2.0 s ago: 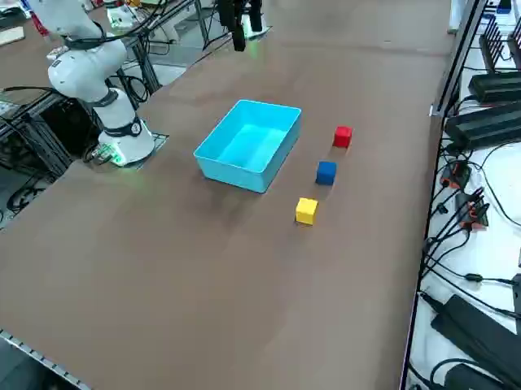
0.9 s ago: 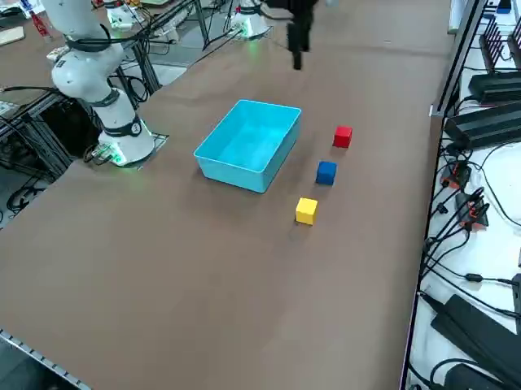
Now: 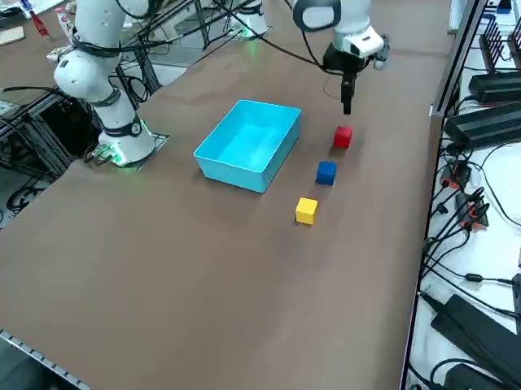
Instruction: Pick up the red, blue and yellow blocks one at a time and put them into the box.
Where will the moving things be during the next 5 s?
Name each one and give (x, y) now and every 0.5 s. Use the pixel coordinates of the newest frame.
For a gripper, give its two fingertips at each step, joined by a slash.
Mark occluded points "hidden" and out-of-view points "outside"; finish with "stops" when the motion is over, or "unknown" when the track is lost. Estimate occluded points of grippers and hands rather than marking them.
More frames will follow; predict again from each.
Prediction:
red block: (343, 136) (343, 136) (343, 136) (343, 136) (343, 136) (343, 136) (337, 132) (312, 113) (288, 95) (267, 102) (253, 116)
gripper: (347, 113)/(351, 95) (347, 126)/(351, 110) (344, 136)/(349, 121) (344, 137)/(350, 122) (342, 141)/(348, 126) (340, 144)/(346, 130) (341, 140)/(346, 129) (333, 111)/(340, 100) (287, 93)/(295, 84) (251, 113)/(259, 104) (248, 122)/(256, 113)

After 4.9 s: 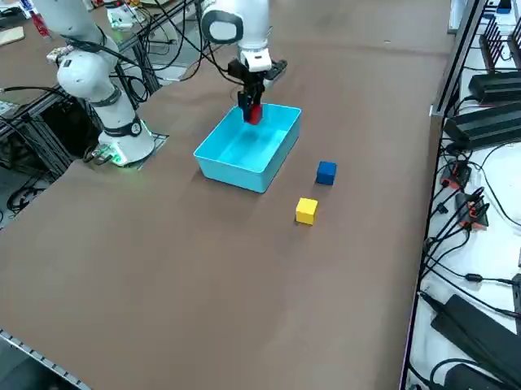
red block: (253, 114) (252, 122) (251, 130) stops
blue block: (326, 173) (326, 173) (326, 173) (326, 173) (326, 173) (326, 173) (326, 173) (326, 173) (326, 173) (326, 174) (322, 156)
gripper: (248, 120)/(257, 111) (248, 125)/(256, 116) (245, 126)/(256, 115) (245, 119)/(258, 107) (259, 117)/(272, 102) (291, 138)/(301, 120) (316, 157)/(324, 139) (324, 168)/(332, 149) (322, 178)/(329, 160) (322, 184)/(328, 167) (327, 175)/(332, 162)

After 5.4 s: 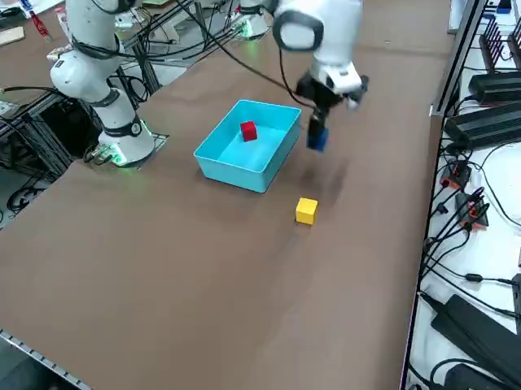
blue block: (317, 138) (278, 127) (252, 128) (241, 141) (234, 150) (233, 153) stops
gripper: (311, 146)/(318, 133) (269, 128)/(277, 116) (243, 141)/(252, 129) (233, 154)/(241, 142) (228, 158)/(236, 147) (227, 159)/(239, 143) (245, 137)/(256, 121) (283, 146)/(296, 127) (297, 185)/(310, 165) (306, 204)/(314, 182) (308, 217)/(314, 193)

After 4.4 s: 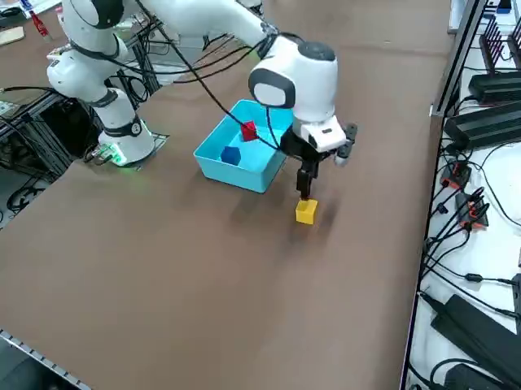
yellow block: (306, 211) (306, 211) (306, 211) (306, 211) (291, 186) (276, 161) (260, 136) (258, 140) (256, 144) (260, 157) (263, 163)
gripper: (305, 199)/(314, 177) (308, 215)/(314, 191) (307, 223)/(313, 200) (307, 223)/(311, 206) (305, 190)/(310, 173) (282, 142)/(290, 128) (259, 146)/(266, 134) (254, 149)/(262, 137) (253, 154)/(261, 142) (253, 154)/(264, 137) (256, 140)/(268, 123)

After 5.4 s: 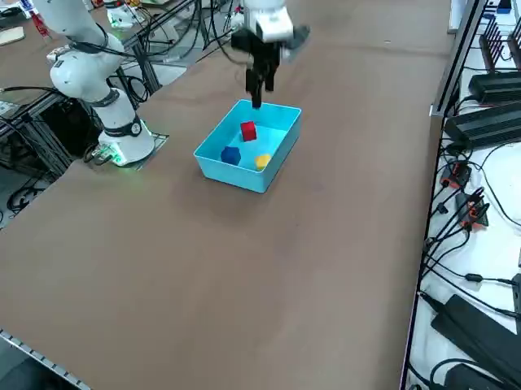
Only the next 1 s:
gripper: (256, 107)/(269, 91) (255, 58)/(271, 42) (250, 49)/(268, 33)

